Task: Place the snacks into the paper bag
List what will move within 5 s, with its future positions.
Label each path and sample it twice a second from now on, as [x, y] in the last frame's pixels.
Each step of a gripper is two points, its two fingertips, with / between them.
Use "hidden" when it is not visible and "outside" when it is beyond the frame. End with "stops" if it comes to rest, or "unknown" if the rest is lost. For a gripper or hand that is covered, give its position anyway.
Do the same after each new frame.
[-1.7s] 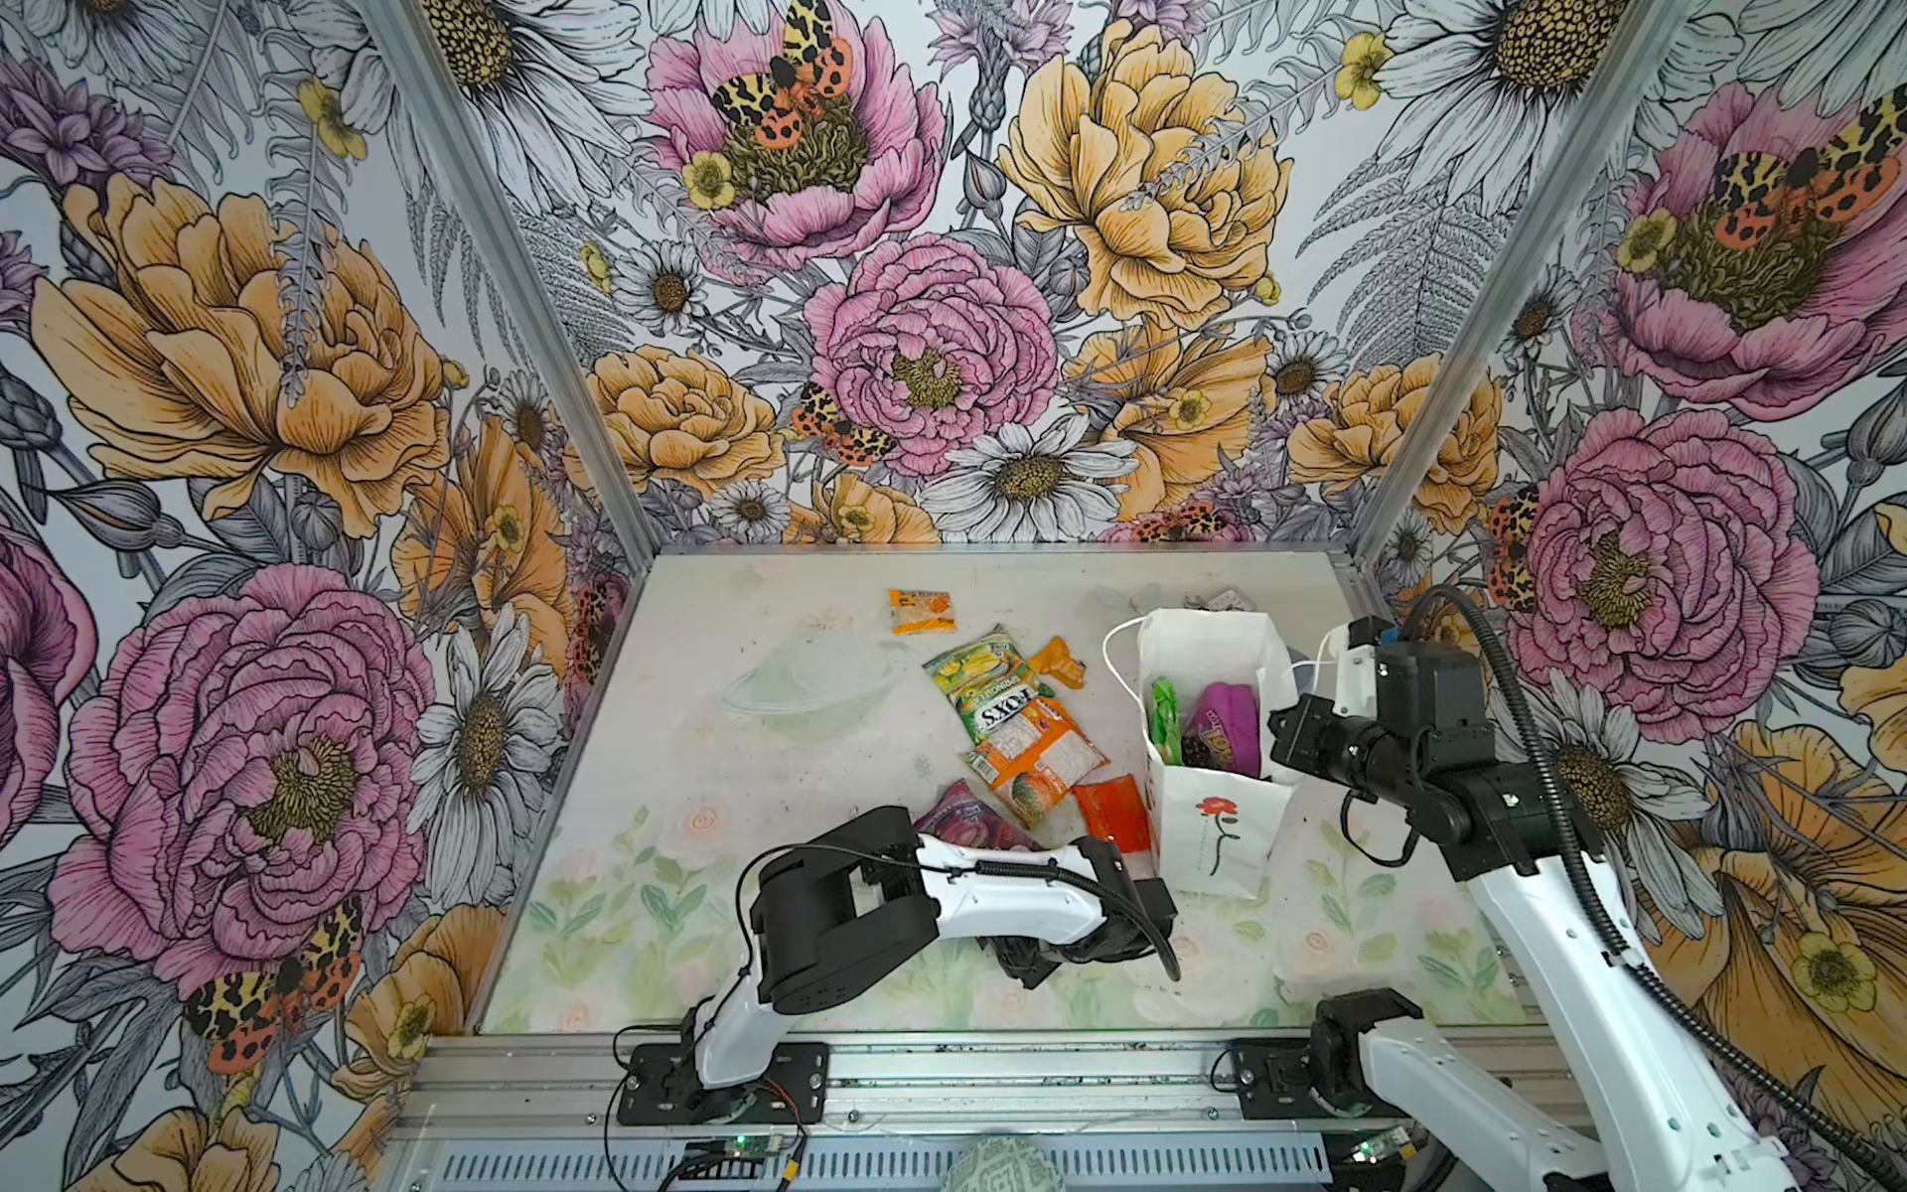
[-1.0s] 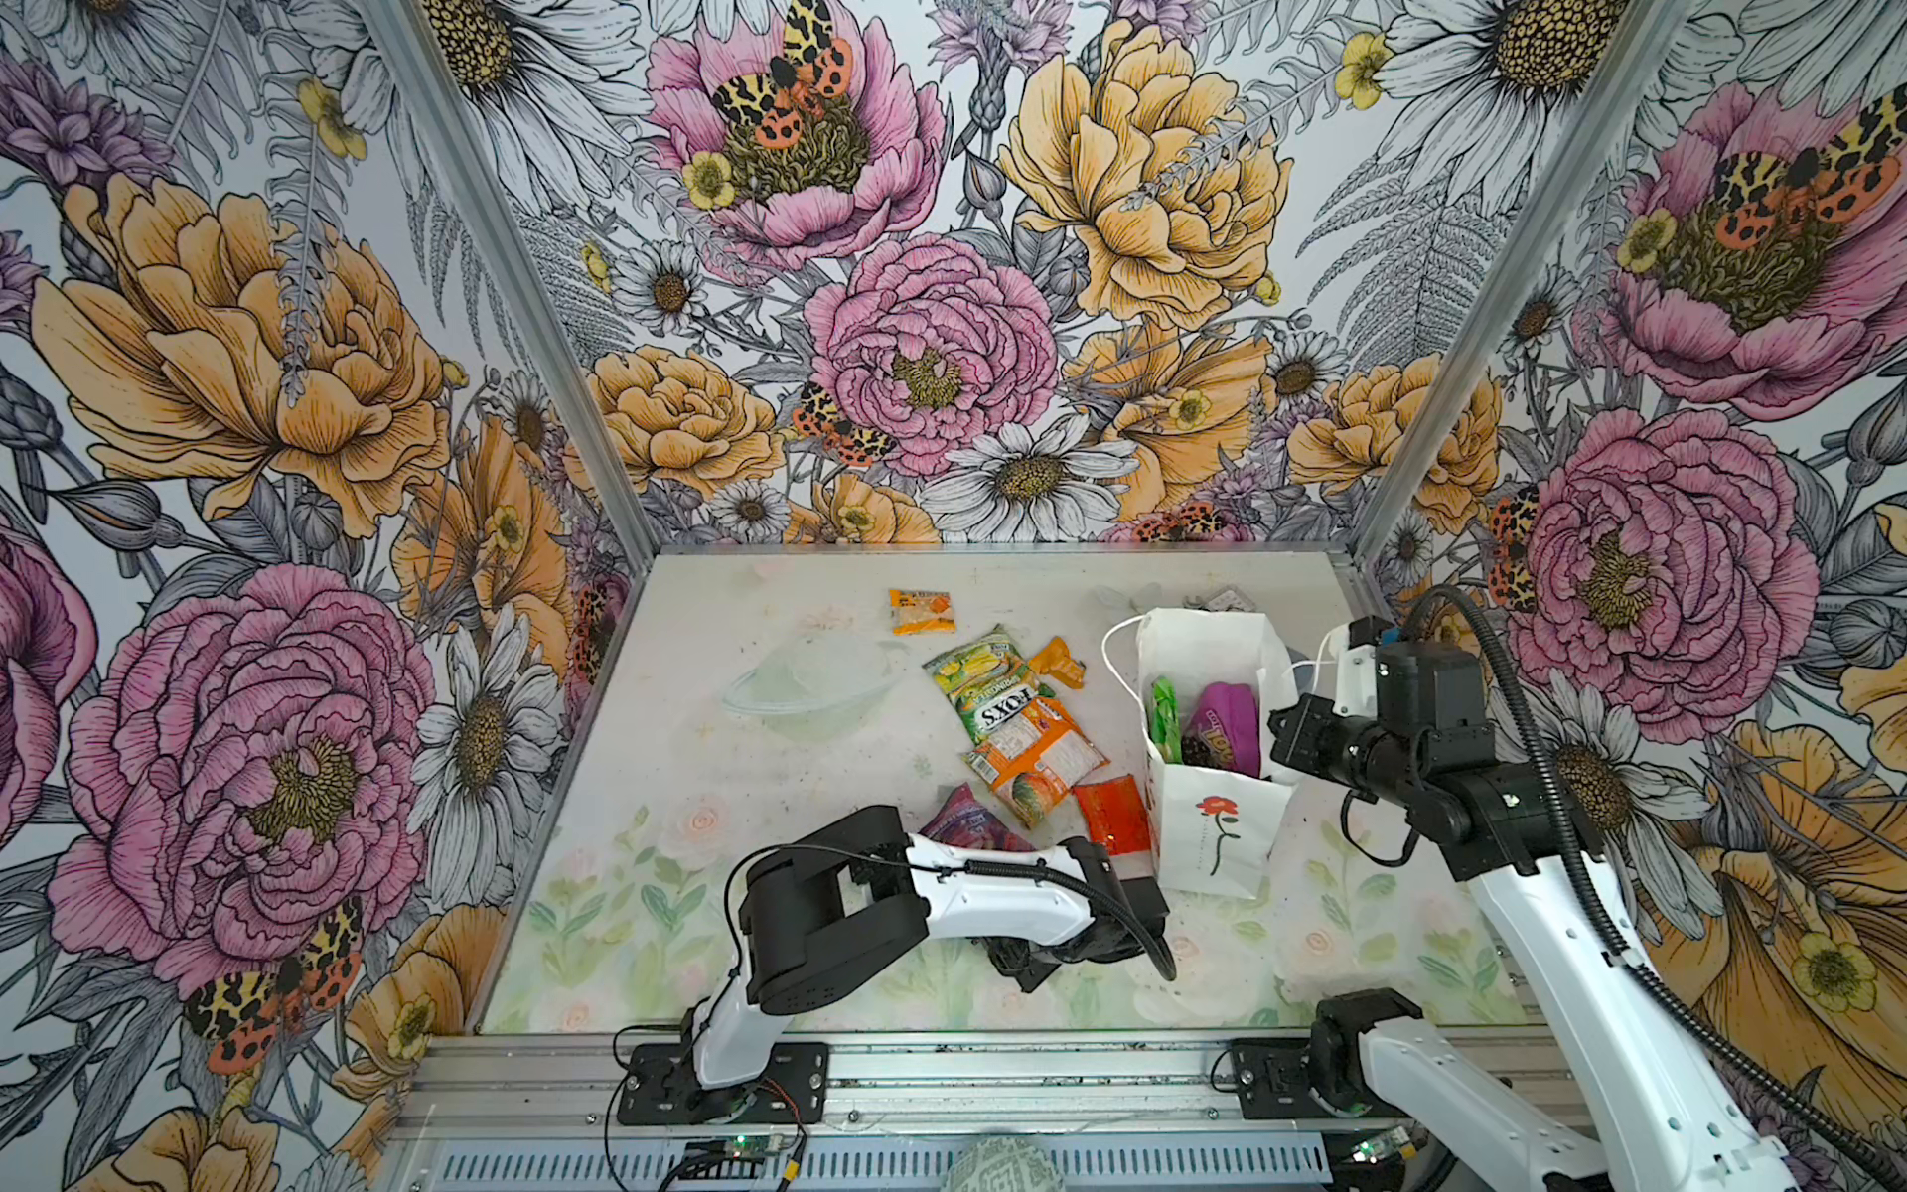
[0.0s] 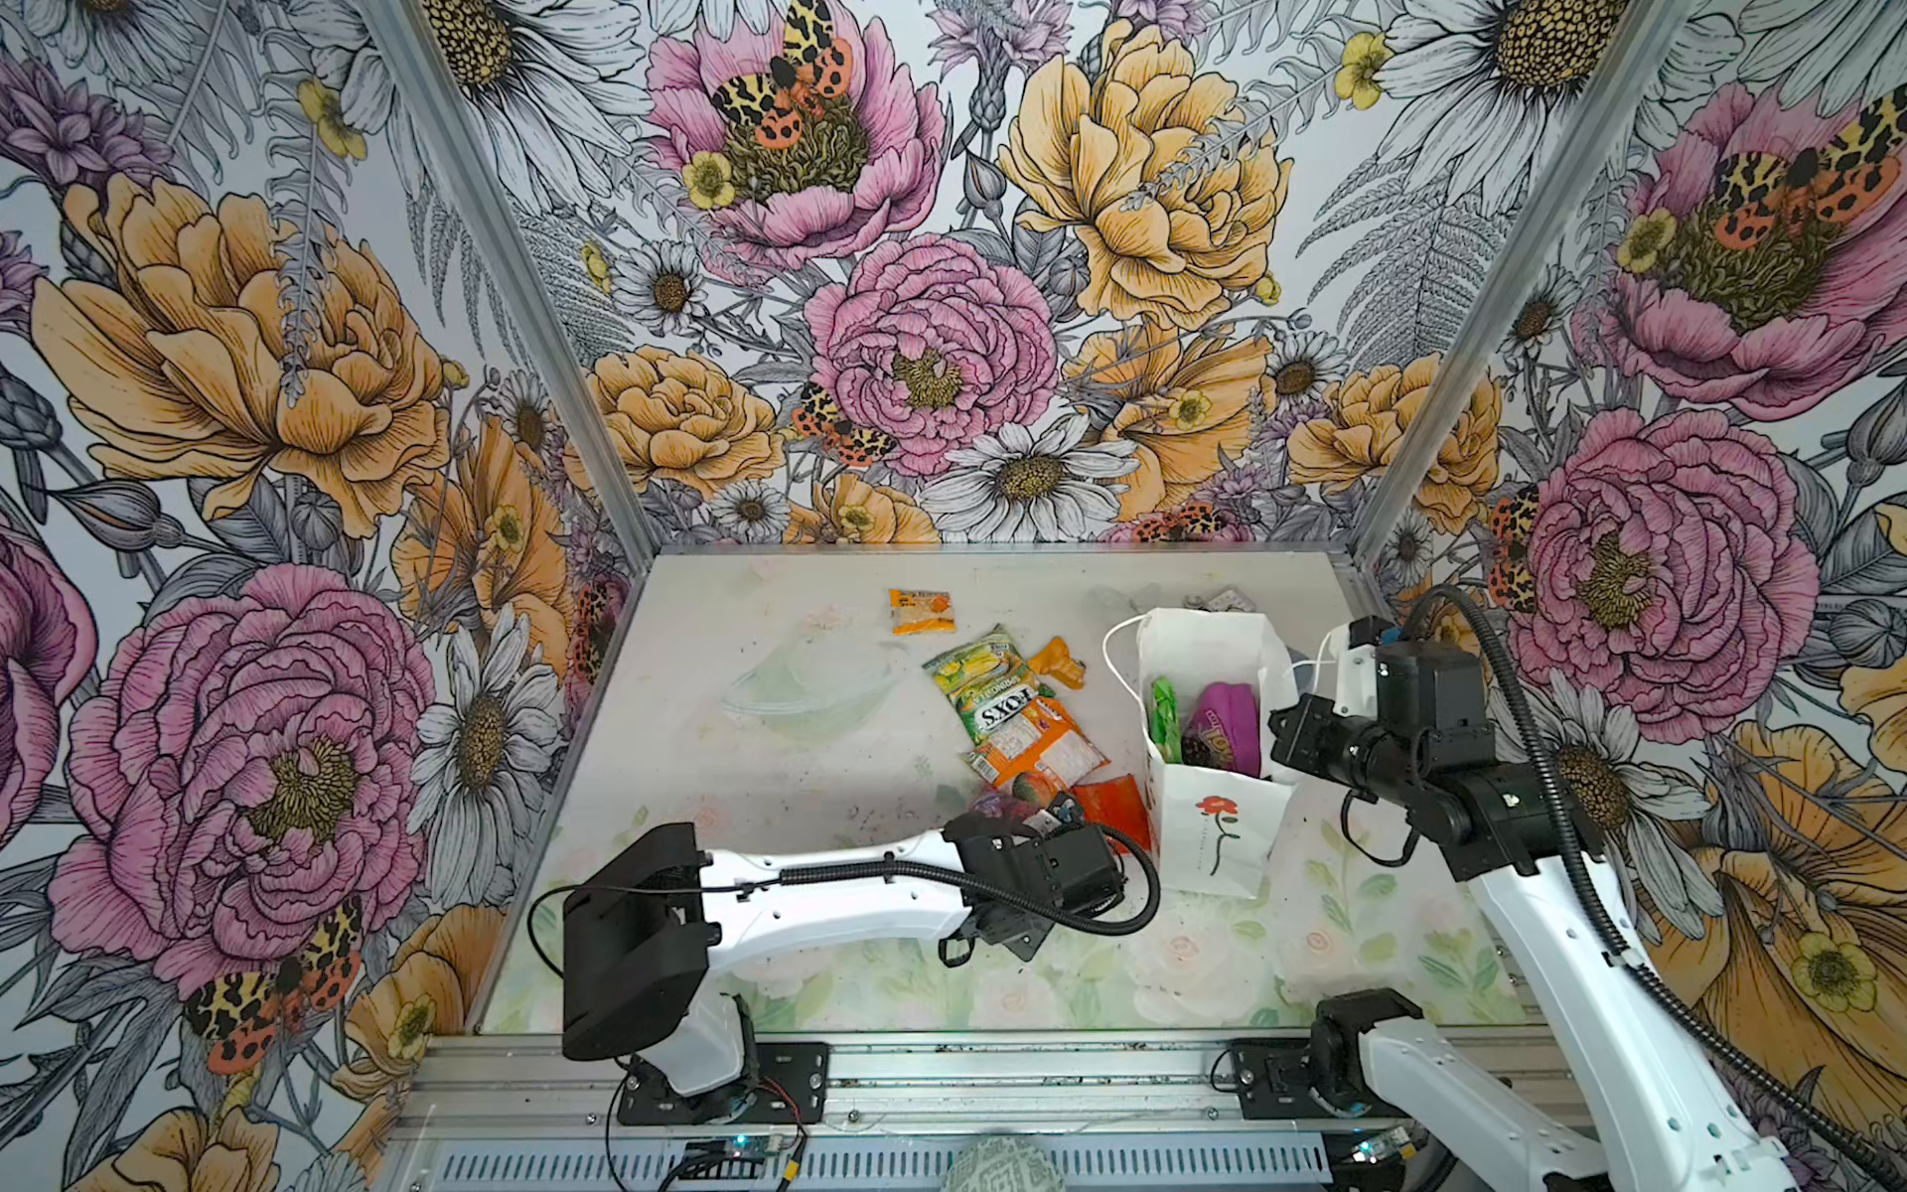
purple snack pouch: [992, 831] [1011, 814] [1028, 795] [1046, 729] [1099, 646] [1193, 601] [1215, 619] [1220, 639] [1226, 657] [1229, 676] [1210, 709]
robot's left gripper: [1005, 895]/[1006, 896] [1020, 857]/[1021, 858] [1020, 831]/[1020, 831] [1031, 777]/[1032, 777] [1096, 675]/[1097, 675] [1213, 600]/[1213, 600] [1230, 610]/[1230, 610] [1243, 664]/[1243, 664] [1220, 668]/[1220, 669] [1248, 690]/[1249, 690] [1237, 734]/[1237, 734]

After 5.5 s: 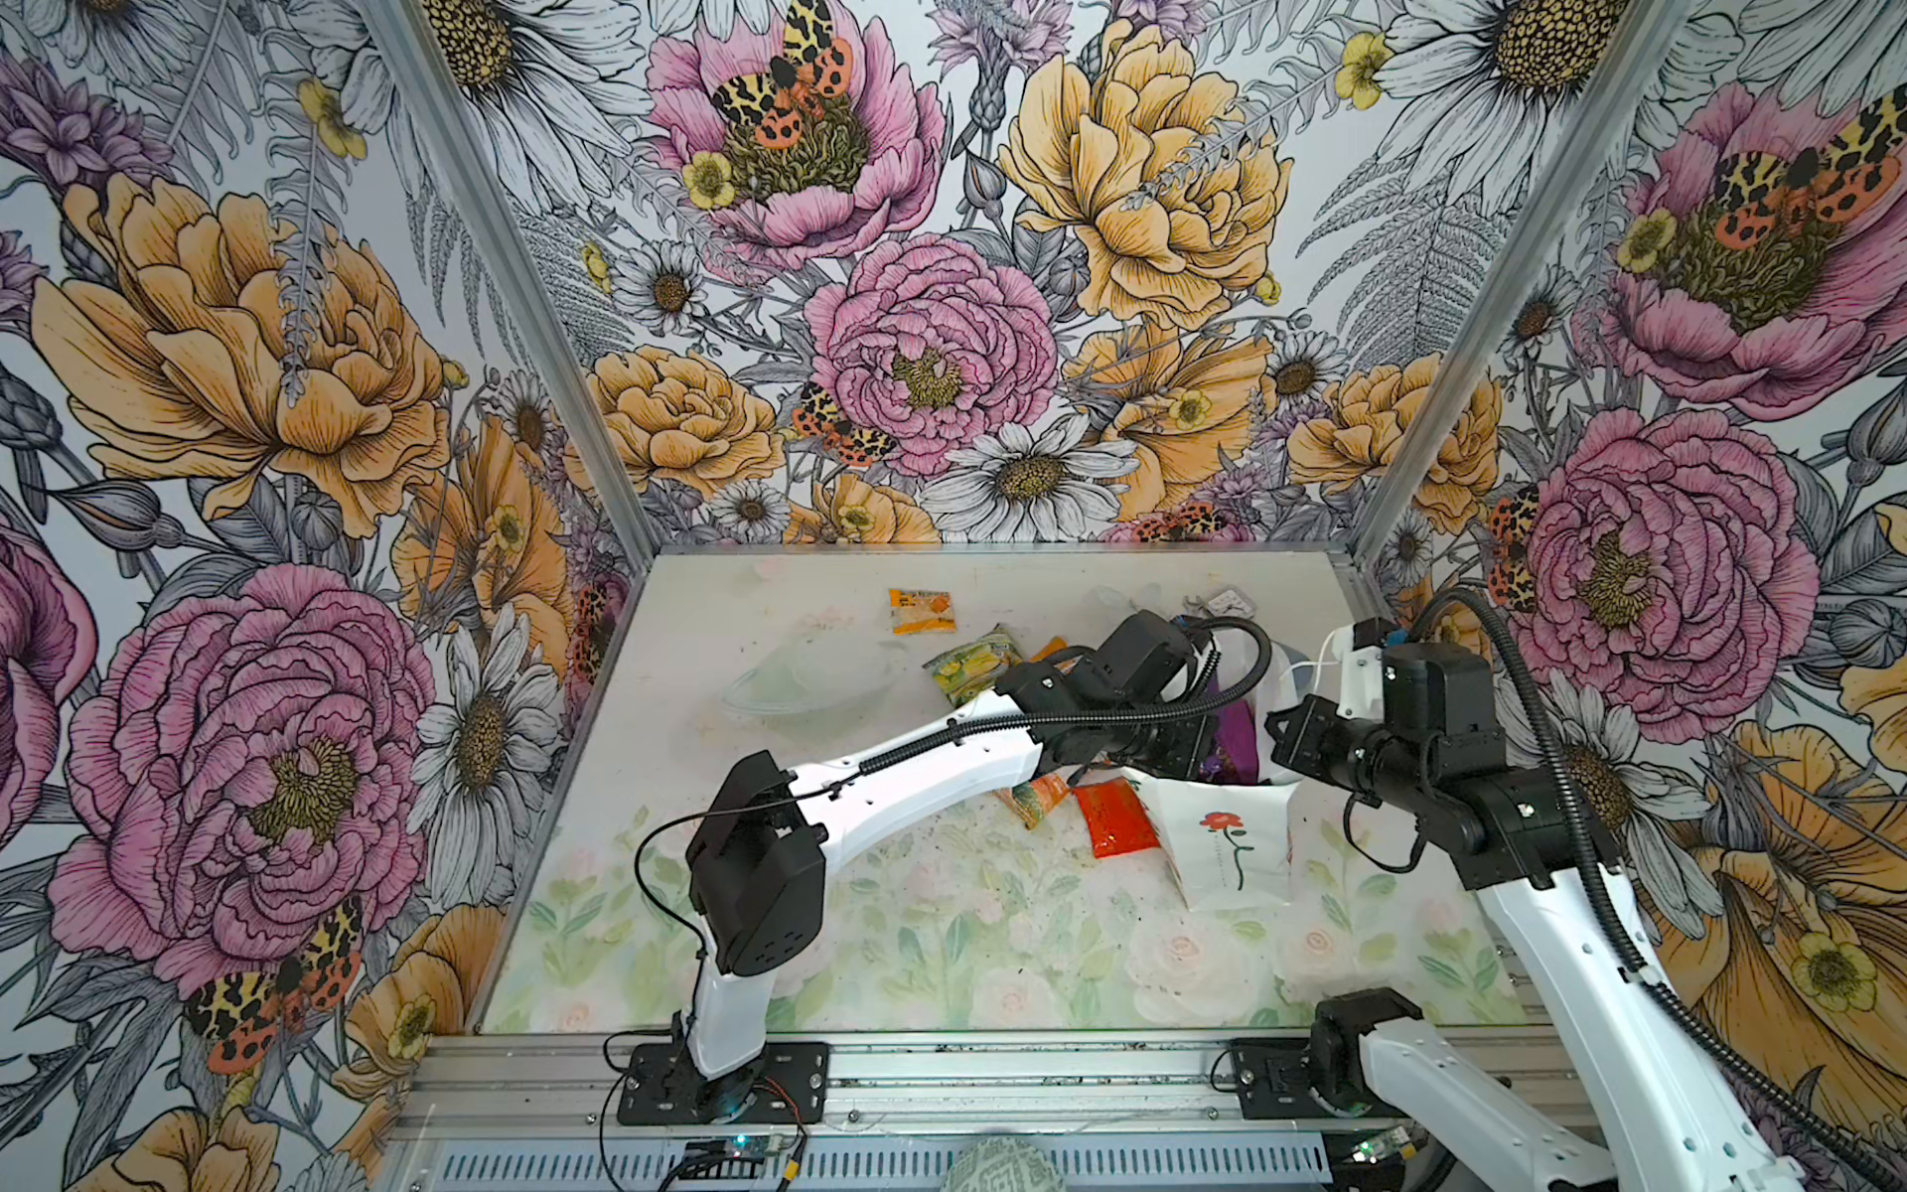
robot's left gripper: [1214, 748]/[1214, 748] [1235, 750]/[1235, 750] [1234, 753]/[1235, 753] [1230, 741]/[1247, 749] [1154, 655]/[1209, 679] [944, 629]/[998, 635] [899, 706]/[943, 691] [959, 775]/[1002, 760] [967, 766]/[1009, 750] [964, 762]/[1009, 751] [955, 772]/[997, 767]

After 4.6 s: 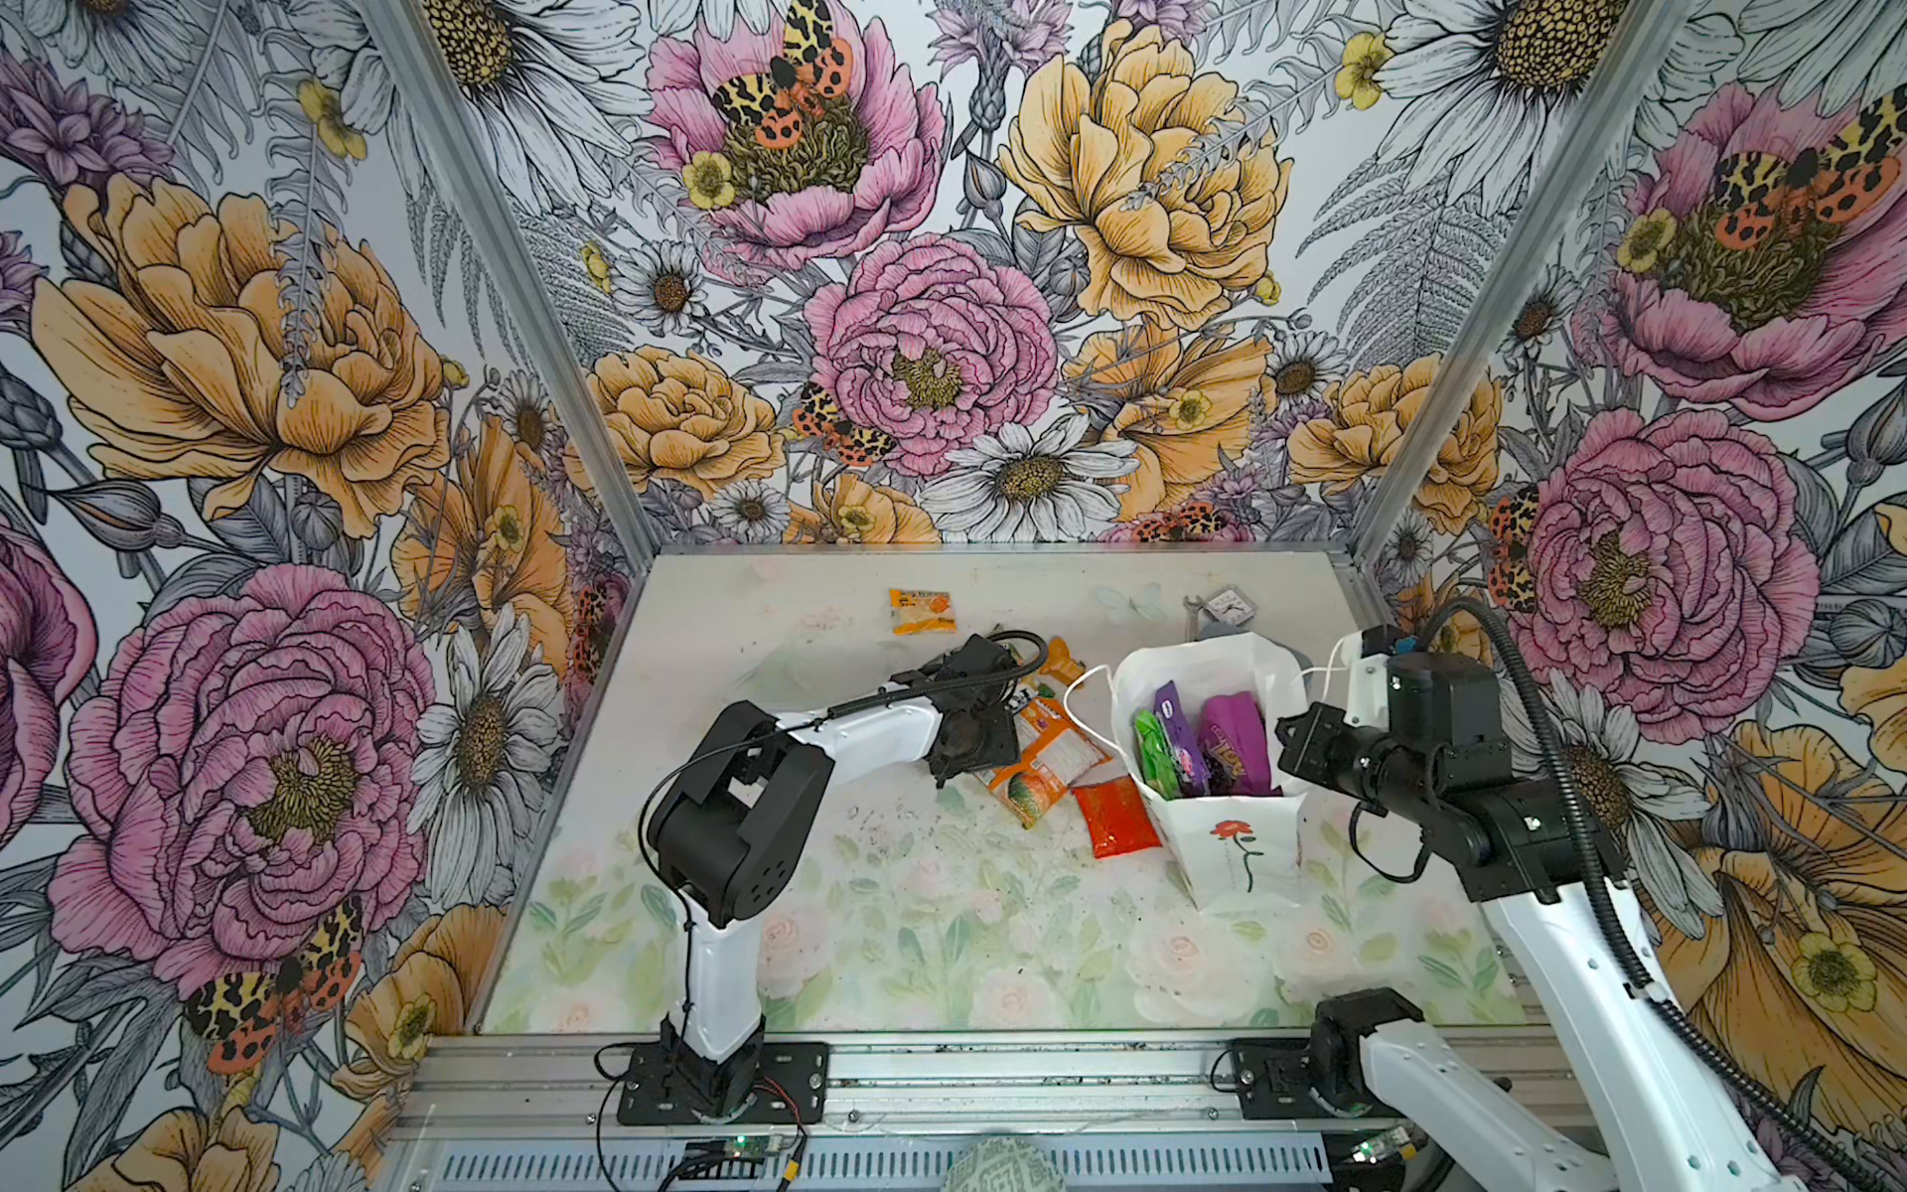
white paper bag with flower print: [1216, 763] [1216, 763] [1216, 763] [1236, 772] [1264, 787] [1272, 785] [1268, 784] [1252, 781] [1222, 772] [1179, 767] [1138, 771]
purple snack pouch: [1180, 742] [1180, 742] [1180, 742] [1200, 751] [1228, 766] [1234, 759] [1231, 758] [1219, 756] [1192, 746] [1147, 745] [1109, 757]
orange snack pouch: [1034, 757] [1009, 782] [991, 792] [990, 793] [992, 793] [992, 793] [982, 795] [950, 787] [918, 732] [939, 663] [1094, 693]
robot's left gripper: [966, 760]/[1010, 750] [942, 781]/[985, 775] [855, 760]/[905, 751] [1017, 762]/[1062, 780] [1038, 758]/[1072, 784] [1021, 774]/[1046, 797] [1014, 783]/[1018, 786] [968, 760]/[972, 761] [882, 710]/[887, 710] [933, 610]/[939, 611] [1101, 660]/[1107, 662]
robot's right gripper: [1282, 727]/[1282, 727] [1283, 728]/[1283, 728] [1283, 728]/[1283, 728] [1292, 734]/[1292, 734] [1306, 737]/[1306, 737] [1329, 737]/[1329, 737] [1330, 737]/[1330, 737] [1318, 736]/[1318, 736] [1281, 728]/[1281, 728] [1224, 720]/[1224, 720] [1168, 720]/[1168, 720]

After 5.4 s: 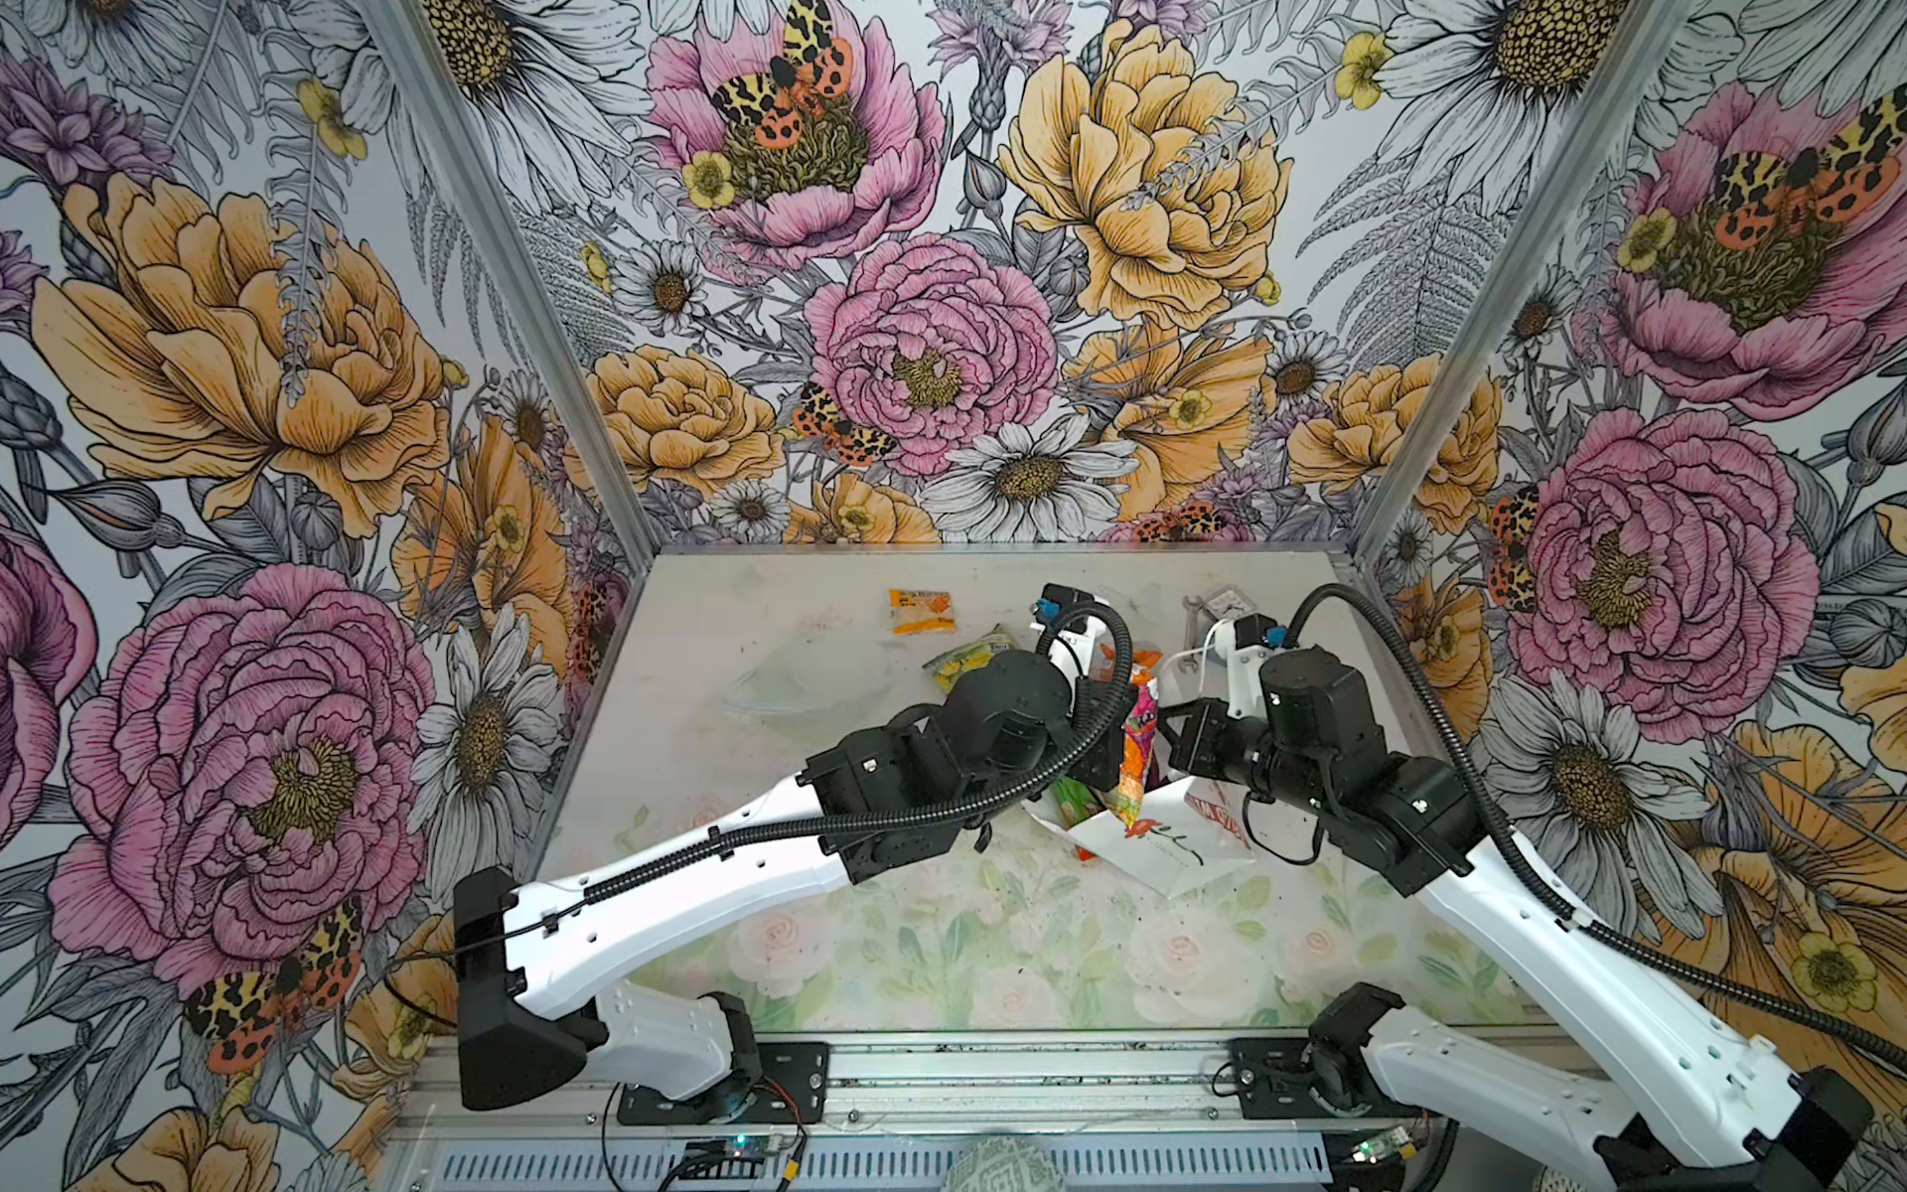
white paper bag with flower print: [1135, 769] [1135, 769] [1138, 769] [1142, 772] [1147, 772] [1148, 772] [1153, 772] [1151, 774] [1150, 775] [1162, 766] [1219, 778]
orange snack pouch: [1132, 733] [1117, 730] [1106, 736] [1121, 742] [1126, 748] [1130, 748] [1135, 748] [1135, 748] [1140, 746] [1162, 739] [1222, 748]
robot's left gripper: [1128, 690]/[1133, 692] [1111, 692]/[1115, 692] [1111, 690]/[1116, 690] [1136, 690]/[1140, 690] [1146, 713]/[1151, 713] [1149, 718]/[1153, 718] [1166, 720]/[1170, 720] [1143, 714]/[1183, 723] [1062, 685]/[1125, 697] [967, 630]/[1032, 631] [891, 699]/[947, 698]
robot's right gripper: [1159, 716]/[1159, 716] [1163, 713]/[1163, 713] [1172, 713]/[1172, 713] [1177, 713]/[1177, 713] [1182, 715]/[1182, 715] [1184, 715]/[1184, 715] [1193, 716]/[1193, 716] [1196, 716]/[1196, 716] [1206, 715]/[1206, 715] [1233, 719]/[1233, 719] [1299, 742]/[1299, 742]

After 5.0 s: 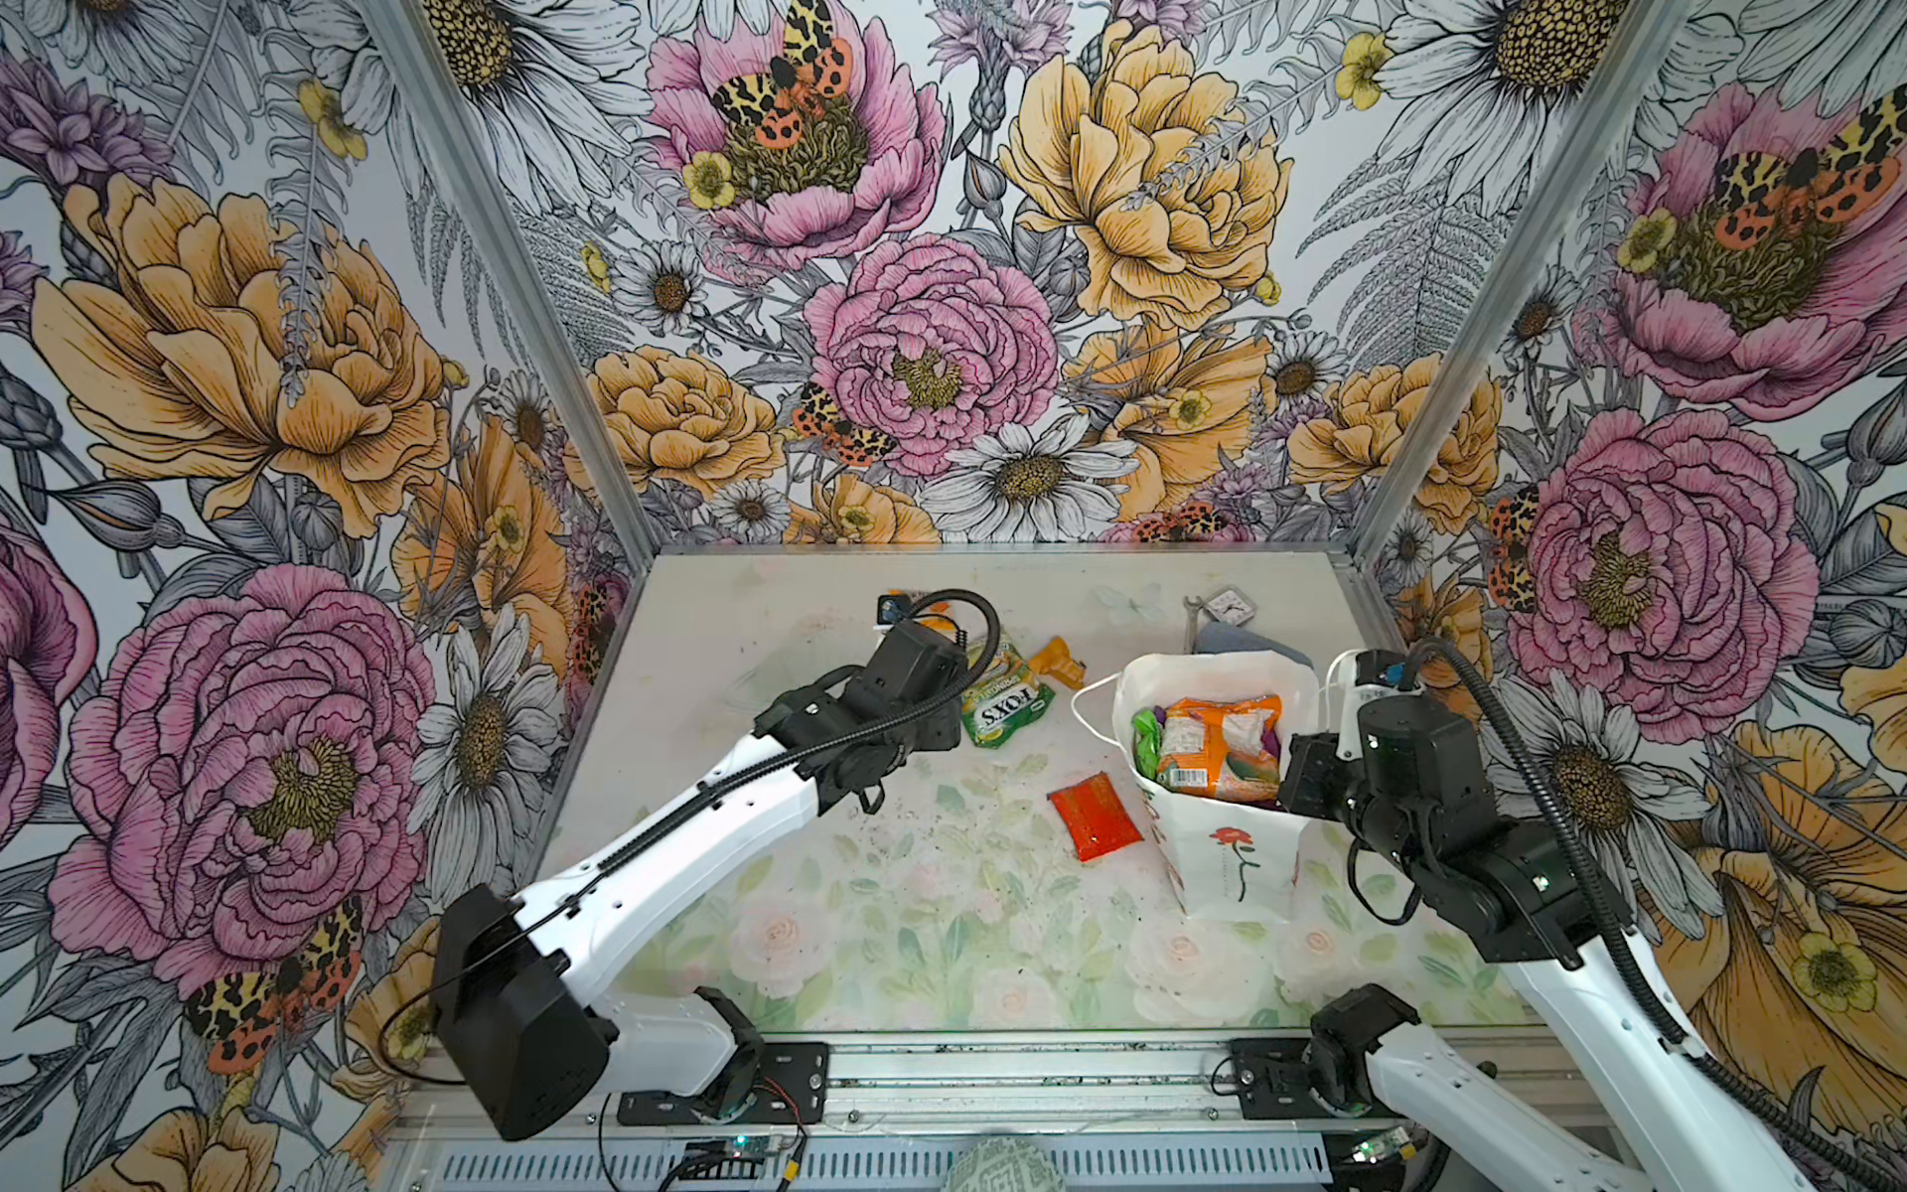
green and yellow Fox's pouch: [989, 682] [989, 682] [986, 681] [983, 679] [978, 678] [974, 679] [972, 689] [983, 706] [1013, 712] [1028, 715] [1040, 629]
robot's left gripper: [891, 699]/[947, 699] [984, 732]/[1014, 754] [991, 716]/[1015, 742] [979, 702]/[1002, 725] [991, 719]/[992, 719] [980, 726]/[980, 726] [953, 730]/[954, 730] [964, 727]/[964, 727] [966, 730]/[966, 730] [949, 713]/[950, 713] [946, 619]/[947, 619]

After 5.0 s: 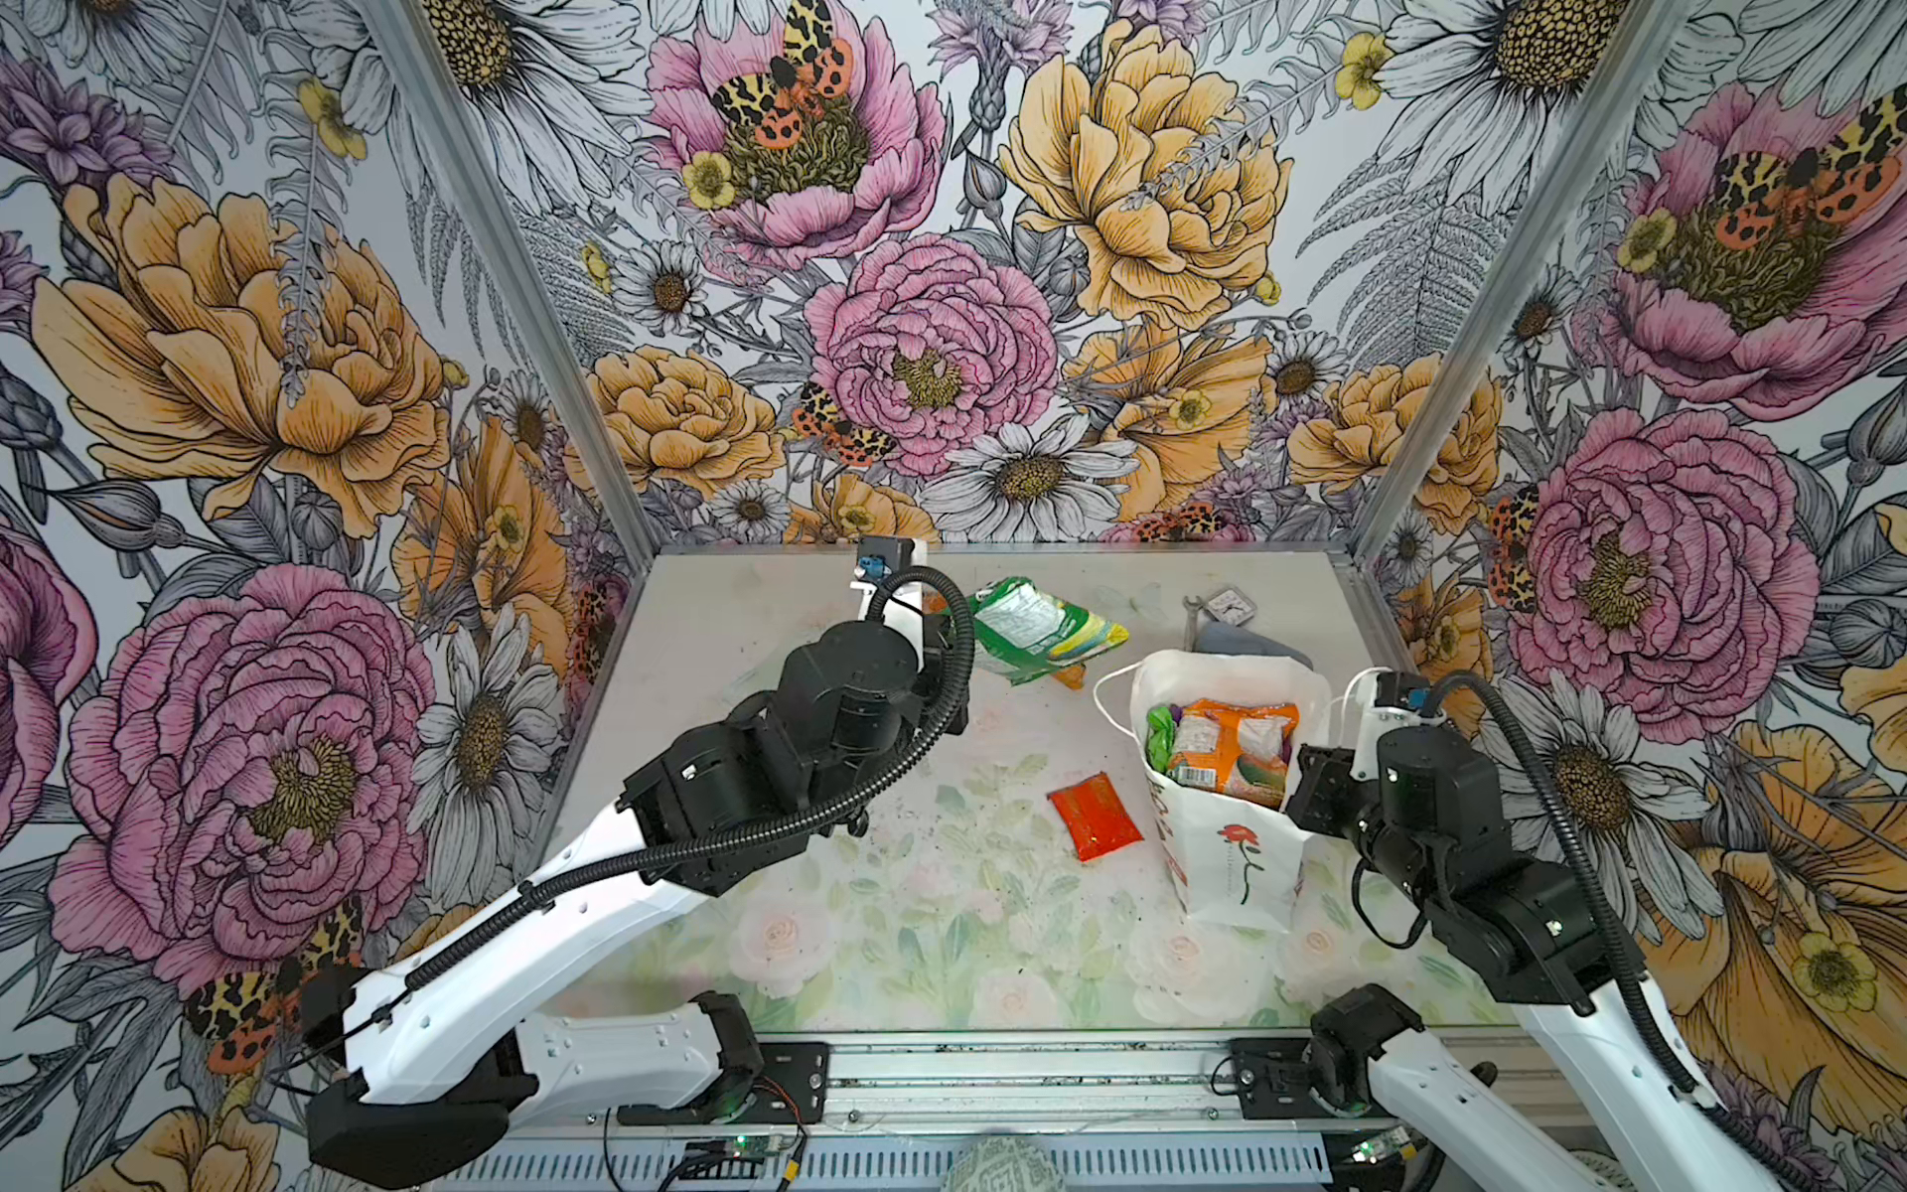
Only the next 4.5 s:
white paper bag with flower print: [1231, 784] [1207, 786] [1194, 789] stops
orange snack pouch: [1234, 751] [1206, 753] [1193, 763] [1185, 772] [1172, 778] [1168, 791] [1181, 805] [1187, 794] [1192, 787] hidden
green and yellow Fox's pouch: [1040, 629] [1138, 616] [1181, 648] [1180, 691] [1176, 719] [1179, 748] [1181, 772] [1164, 772] stops
robot's left gripper: [946, 619]/[947, 619] [1028, 562]/[1029, 562] [1117, 598]/[1118, 598] [1096, 679]/[1097, 679] [1112, 691]/[1112, 691] [1154, 670]/[1154, 671] [1173, 694]/[1173, 694] [1139, 695]/[1139, 696] [1133, 679]/[1148, 694] [1148, 700]/[1182, 729]
robot's right gripper: [1306, 752]/[1306, 752] [1276, 735]/[1276, 735] [1257, 725]/[1257, 725] [1251, 726]/[1251, 726] stops

